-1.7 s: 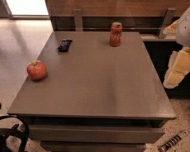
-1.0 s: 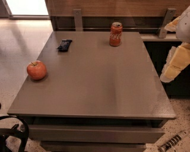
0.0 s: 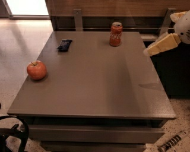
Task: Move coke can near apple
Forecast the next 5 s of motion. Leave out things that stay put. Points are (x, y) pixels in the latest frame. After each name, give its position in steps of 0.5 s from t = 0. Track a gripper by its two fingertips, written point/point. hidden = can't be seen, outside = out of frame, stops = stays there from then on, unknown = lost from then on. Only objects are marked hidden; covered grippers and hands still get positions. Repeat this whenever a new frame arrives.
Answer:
robot gripper with yellow fingers: (145, 53)/(171, 16) (141, 46)/(170, 12) (137, 43)/(166, 13) (132, 42)/(160, 16) (127, 42)/(153, 20) (122, 41)/(147, 19) (117, 39)/(140, 19) (113, 38)/(135, 19) (110, 37)/(133, 20) (110, 39)/(132, 22) (109, 40)/(130, 24)

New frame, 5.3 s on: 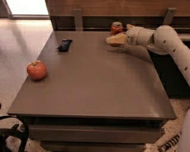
red Coca-Cola can: (116, 34) (116, 34) (115, 34) (114, 34) (114, 33) (115, 29) (113, 30) (105, 38) (91, 46) (80, 53) (74, 58)
robot gripper with yellow fingers: (107, 40)/(128, 26) (109, 37)/(120, 28) (109, 35)/(117, 29) (109, 35)/(116, 29) (108, 34)/(116, 27) (109, 30)/(117, 23) (106, 32)/(114, 25) (98, 40)/(106, 32) (84, 48)/(92, 39) (73, 56)/(81, 46) (68, 62)/(75, 50)

